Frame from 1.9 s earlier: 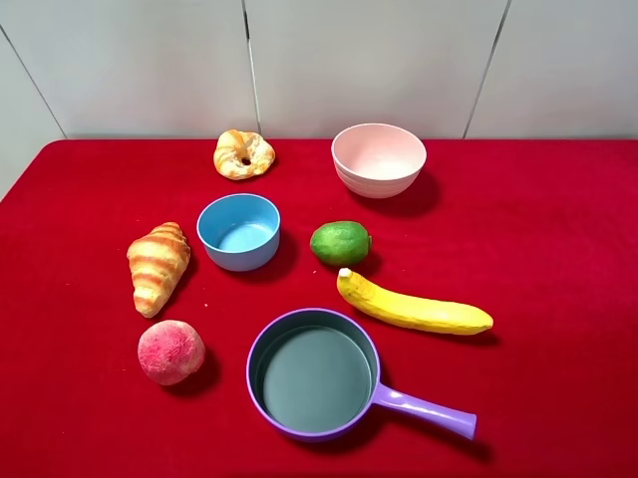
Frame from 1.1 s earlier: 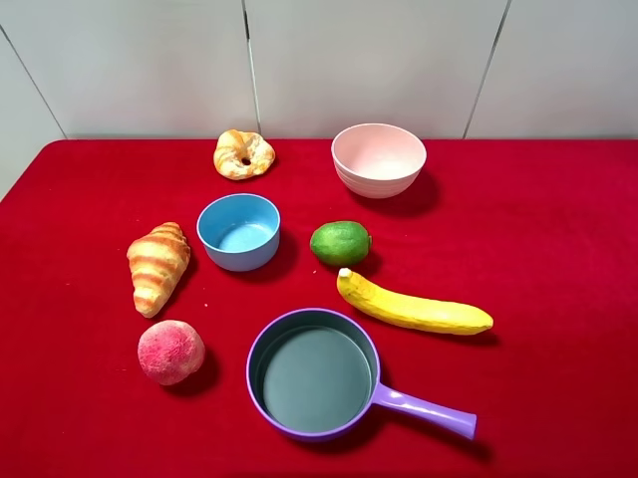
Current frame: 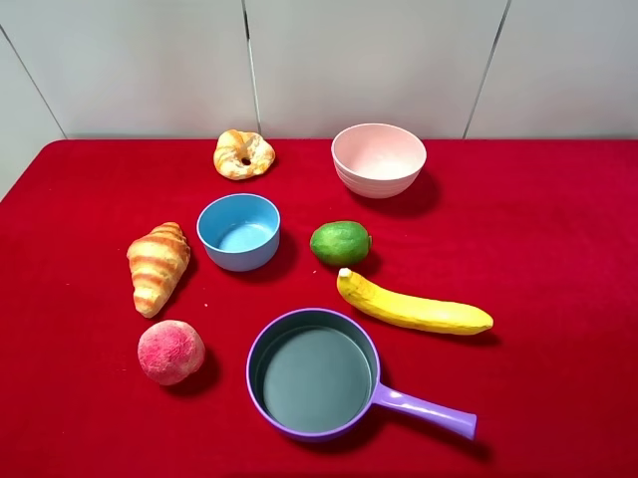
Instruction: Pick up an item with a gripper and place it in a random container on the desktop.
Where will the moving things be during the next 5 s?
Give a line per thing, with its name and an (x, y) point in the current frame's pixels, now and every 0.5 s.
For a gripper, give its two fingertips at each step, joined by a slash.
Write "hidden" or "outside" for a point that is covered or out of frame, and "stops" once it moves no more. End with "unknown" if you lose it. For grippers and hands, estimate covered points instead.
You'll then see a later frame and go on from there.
black robot gripper: outside outside outside outside (67, 98)/(24, 55) (106, 54)/(72, 16) (153, 42)/(118, 15) (207, 57)/(169, 33) (236, 101)/(198, 73) (242, 131)/(207, 104) (247, 153)/(216, 126)

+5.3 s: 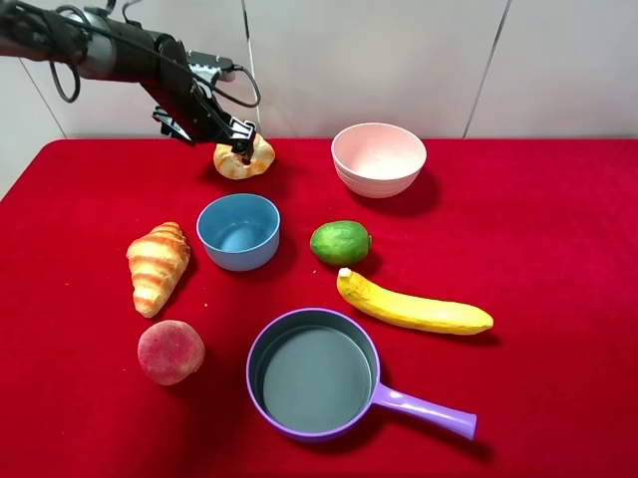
ring-shaped bread: (244, 154) (244, 154) (244, 154) (244, 154) (244, 155) (244, 155) (242, 155) (245, 147) (257, 131) (268, 121) (278, 138)
black robot gripper: (248, 160)/(219, 133) (248, 162)/(224, 140) (248, 162)/(225, 141) (248, 162)/(226, 142) (243, 159)/(234, 149) (243, 159)/(234, 149) (240, 158)/(231, 148) (243, 150)/(233, 140) (252, 132)/(243, 122) (262, 121)/(252, 110) (270, 137)/(258, 125)

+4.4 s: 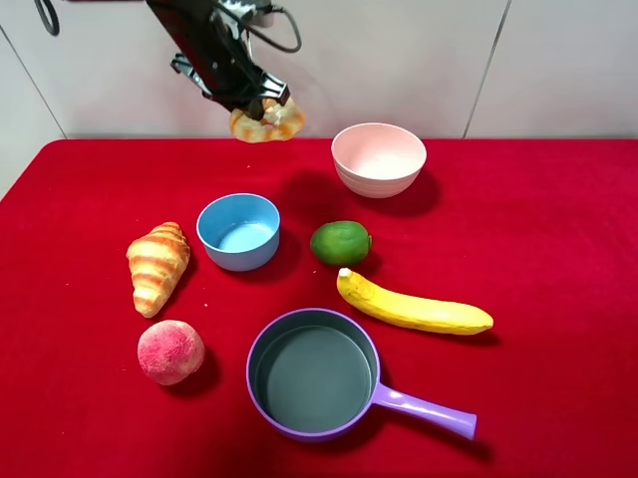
ring-shaped bread: (266, 117) (276, 134) (286, 159) (303, 207) (325, 258) (328, 300) (324, 326) (325, 344) (312, 365) stops
black robot gripper: (260, 117)/(250, 108) (268, 133)/(257, 122) (278, 157)/(265, 144) (297, 207)/(281, 192) (319, 262)/(301, 246) (320, 306)/(301, 290) (316, 334)/(298, 316) (318, 353)/(300, 335) (308, 376)/(289, 357) stops

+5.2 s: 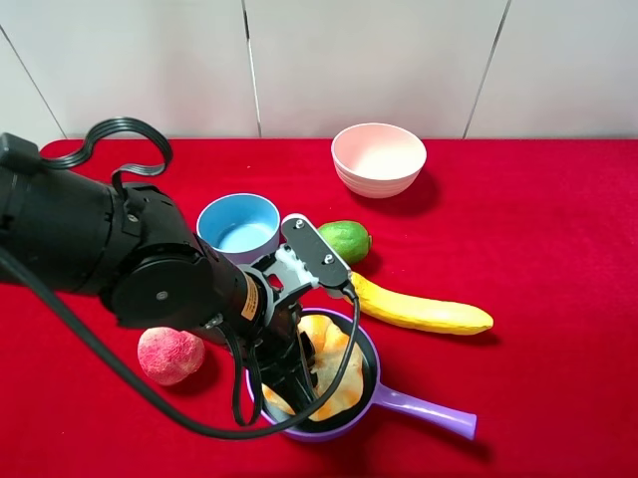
ring-shaped bread: (313, 368) (308, 380) stops
black robot gripper: (311, 380)/(287, 356) (327, 387)/(274, 343) (330, 385)/(276, 341) (333, 382)/(278, 339) (317, 383)/(265, 327) (249, 390)/(195, 293) (169, 330)/(105, 250) outside outside outside outside

